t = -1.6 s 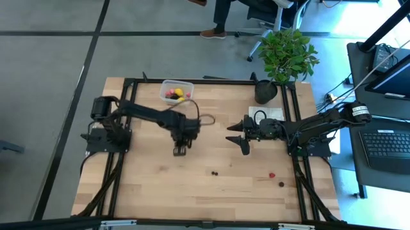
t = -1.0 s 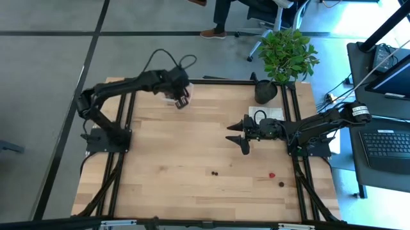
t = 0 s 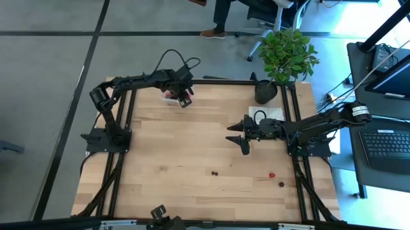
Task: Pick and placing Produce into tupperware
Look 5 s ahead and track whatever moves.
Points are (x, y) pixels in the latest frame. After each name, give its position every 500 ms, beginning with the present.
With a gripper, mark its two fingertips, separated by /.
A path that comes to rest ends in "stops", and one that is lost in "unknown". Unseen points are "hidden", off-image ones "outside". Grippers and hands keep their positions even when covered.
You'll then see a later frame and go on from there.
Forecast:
robot's left gripper: (183, 92)/(185, 96) (194, 90)/(195, 94) (197, 128)/(196, 131) (192, 156)/(191, 158) (198, 158)/(196, 164) (210, 164)/(206, 173) (214, 170)/(212, 176) (213, 170)/(212, 175) (215, 172)/(214, 176) (215, 172)/(214, 174) (208, 143)/(208, 145)
robot's right gripper: (226, 138)/(227, 129) (226, 140)/(227, 131) (228, 152)/(227, 142) (227, 156)/(226, 145) stops

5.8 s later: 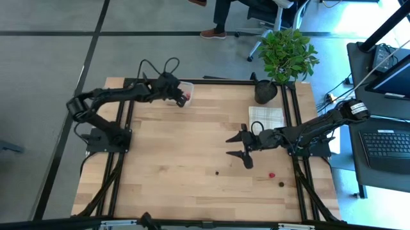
robot's left gripper: (182, 91)/(183, 92) (183, 95)/(184, 97) (182, 96)/(183, 97) (179, 99)/(180, 100) (181, 96)/(183, 98) (180, 90)/(185, 95) (175, 107)/(179, 113) (174, 117)/(178, 124) (176, 108)/(181, 115) (181, 101)/(186, 107) (182, 98)/(187, 104)

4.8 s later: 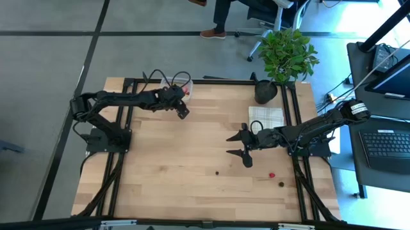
robot's left gripper: (180, 99)/(185, 105) (185, 100)/(190, 107) (199, 136)/(198, 145) (214, 161)/(211, 171) (219, 166)/(217, 174) (221, 169)/(219, 175) (220, 169)/(219, 174) (220, 170)/(219, 172) (211, 146)/(211, 148) (184, 90)/(185, 91) (175, 83)/(176, 84)

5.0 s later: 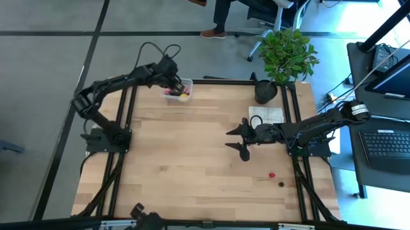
robot's left gripper: (175, 83)/(176, 84) (177, 90)/(178, 91) (177, 91)/(179, 93) (178, 85)/(181, 88) (195, 99)/(196, 103) (189, 134)/(188, 135) (187, 141)/(187, 145) stops
robot's right gripper: (226, 144)/(226, 134) (225, 143)/(227, 133) (225, 143)/(227, 133) (226, 143)/(227, 133) (228, 145)/(230, 136) (232, 153)/(233, 144) (252, 160)/(257, 152) (267, 171)/(272, 163) (270, 180)/(275, 170) (270, 181)/(274, 173) (272, 179)/(273, 175)

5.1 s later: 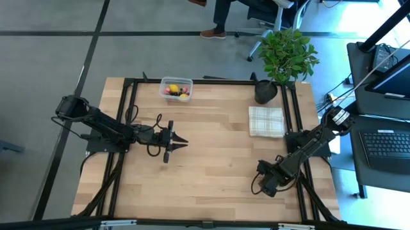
red raspberry: hidden hidden (215, 148) (209, 136) (208, 134) stops
robot's left gripper: (189, 142)/(188, 145) (188, 143)/(188, 144) (190, 140)/(190, 145) (191, 133)/(191, 141) (200, 129)/(200, 137) (209, 130)/(208, 137) (210, 130)/(210, 137) (210, 132)/(210, 139) (210, 132)/(210, 138) stops
robot's right gripper: (272, 178)/(273, 175) (257, 174)/(259, 171) (218, 154)/(220, 151) (206, 138)/(207, 135) stops

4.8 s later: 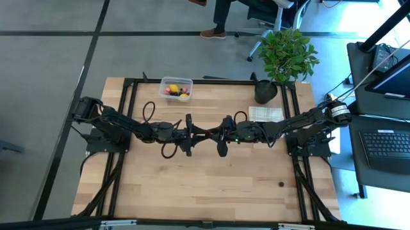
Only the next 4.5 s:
red raspberry: (209, 133) (209, 133) (207, 134) (207, 134) (207, 134) (207, 134) (207, 135) (207, 135) (206, 126) (206, 121)
robot's left gripper: (210, 132)/(209, 135) (210, 131)/(209, 136) (209, 131)/(209, 137) (209, 131)/(209, 138) (210, 133)/(210, 140) (210, 135)/(210, 139) (210, 134)/(210, 138) (210, 134)/(210, 138) (208, 123)/(209, 126) (208, 123)/(208, 127)
robot's right gripper: (206, 136)/(207, 133) (206, 136)/(207, 133) (205, 137)/(205, 133) (205, 137)/(206, 134) (205, 137)/(206, 134) (205, 137)/(206, 134) (205, 137)/(206, 133) (205, 140)/(206, 134) (210, 149)/(212, 143) (212, 142)/(214, 136)

